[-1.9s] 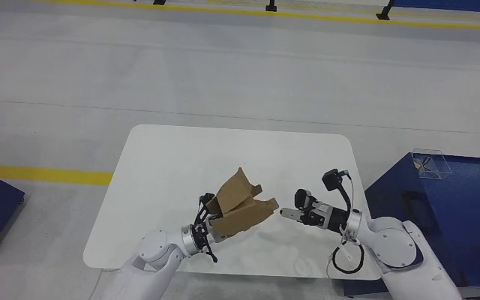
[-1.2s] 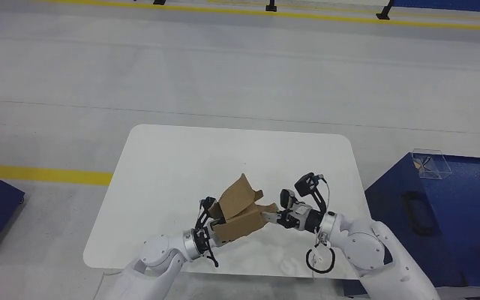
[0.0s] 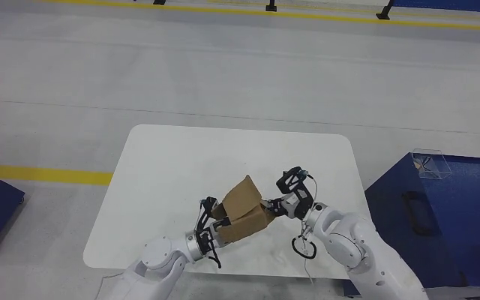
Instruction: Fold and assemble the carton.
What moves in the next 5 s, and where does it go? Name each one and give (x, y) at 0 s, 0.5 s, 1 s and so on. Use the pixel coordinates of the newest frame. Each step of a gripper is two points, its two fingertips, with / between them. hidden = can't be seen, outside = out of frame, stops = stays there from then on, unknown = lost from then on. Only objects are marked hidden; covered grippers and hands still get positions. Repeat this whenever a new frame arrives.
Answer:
robot's left gripper: (256, 217)/(256, 217) (258, 219)/(258, 218) (256, 218)/(256, 218) (257, 218)/(257, 217) (260, 222)/(259, 222) (261, 223)/(261, 223) (263, 223)/(263, 223) stops
robot's right gripper: (253, 202)/(285, 175) (247, 208)/(278, 179) (276, 194)/(306, 175) (268, 221)/(285, 205) (274, 211)/(289, 196) (270, 212)/(286, 197) (269, 211)/(285, 195) (268, 212)/(285, 196) (274, 206)/(292, 192) (267, 213)/(284, 199) (270, 208)/(286, 194)

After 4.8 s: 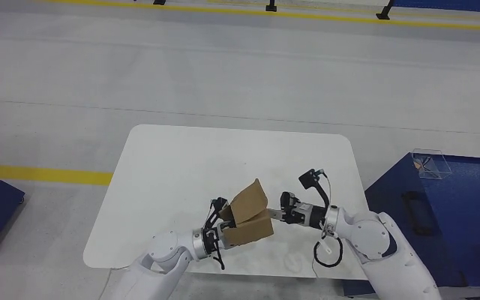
brown cardboard carton: (247, 217) (246, 216) (246, 204) (246, 190) (239, 208) (233, 224) stops
robot's left gripper: (265, 223)/(265, 223) (263, 222)/(263, 221) (263, 222)/(263, 221) (263, 198)/(263, 198) (229, 228)/(228, 228) (246, 234)/(240, 229) (263, 235)/(234, 190) (254, 240)/(231, 195) (251, 240)/(229, 195) (197, 247)/(215, 209) (213, 262)/(233, 224)
robot's right gripper: (265, 213)/(281, 199) (311, 179)/(327, 173) (315, 177)/(331, 171) (315, 177)/(331, 171) (315, 177)/(331, 171) (315, 177)/(331, 171) (315, 177)/(331, 171) (315, 177)/(331, 171) (315, 177)/(331, 171) (276, 195)/(306, 180) (250, 209)/(280, 186)

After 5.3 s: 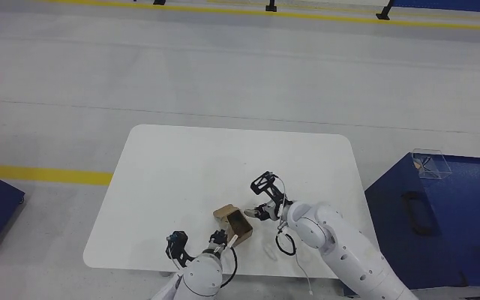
brown cardboard carton: (235, 224) (235, 224) (235, 224) (235, 224) (232, 218) (225, 214) stops
robot's left gripper: (209, 261)/(227, 221) (209, 261)/(229, 223) (208, 247)/(227, 208) (207, 240)/(220, 199) (207, 240)/(220, 199) (207, 240)/(220, 199) (210, 238)/(220, 197) (224, 230)/(222, 194) (214, 232)/(202, 206) (211, 231)/(200, 216) (209, 226)/(209, 226)
robot's right gripper: (244, 213)/(274, 190) (238, 218)/(267, 193) (240, 204)/(268, 180) (260, 237)/(275, 203) (249, 220)/(270, 192) (242, 200)/(268, 178) (243, 185)/(271, 168) (242, 181)/(271, 163) (232, 194)/(261, 169) (227, 204)/(254, 176) (224, 205)/(252, 177)

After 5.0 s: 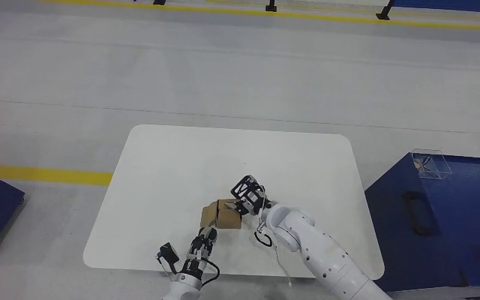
robot's left gripper: (209, 226)/(209, 226) (209, 235)/(199, 216) (210, 232)/(196, 210) (209, 227)/(196, 205) (204, 218)/(186, 202) (202, 214)/(181, 203) (210, 213)/(190, 202) (213, 212)/(198, 200) (213, 223)/(198, 204) (211, 218)/(197, 197) (205, 204)/(188, 189)
robot's right gripper: (224, 205)/(252, 177) (224, 206)/(252, 178) (225, 206)/(252, 179) (225, 208)/(252, 180) (225, 209)/(253, 181) (226, 210)/(253, 182) (231, 207)/(260, 180) (234, 206)/(264, 181) stops

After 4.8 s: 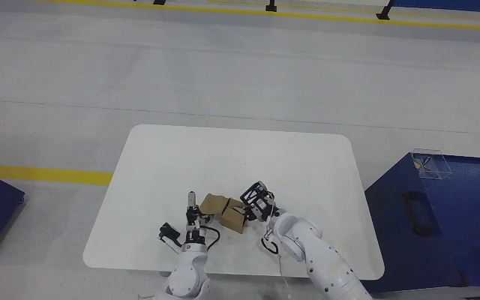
brown cardboard carton: (228, 213) (235, 211) (244, 213) (245, 213) (239, 210) (236, 208) stops
robot's left gripper: (207, 210)/(191, 192) (215, 200)/(197, 188) (227, 205)/(214, 191) (228, 209)/(207, 196) (231, 221)/(210, 203) (231, 224)/(213, 208) (213, 218)/(220, 198) (210, 222)/(223, 202) (207, 220)/(225, 201) (216, 214)/(224, 202) (217, 218)/(226, 206)
robot's right gripper: (233, 209)/(262, 183) (236, 208)/(265, 182) (261, 191)/(294, 173) (262, 215)/(289, 192) (246, 203)/(273, 179) (245, 199)/(273, 177) (255, 186)/(287, 166) (254, 189)/(287, 167) (243, 194)/(275, 172) (241, 193)/(271, 171) (245, 189)/(277, 168)

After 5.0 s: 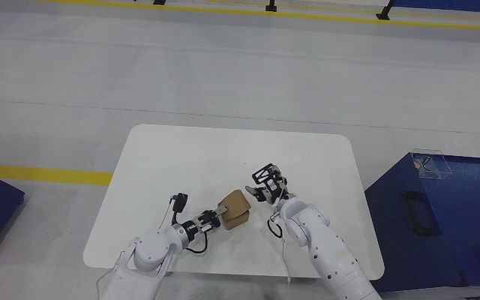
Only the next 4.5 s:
robot's right gripper: (245, 189)/(277, 168) (240, 196)/(271, 173) (241, 197)/(271, 174) (242, 193)/(273, 171) (241, 197)/(271, 174) (241, 194)/(272, 172) (240, 193)/(271, 171) (238, 196)/(269, 172) (240, 196)/(271, 174) (238, 199)/(267, 176)

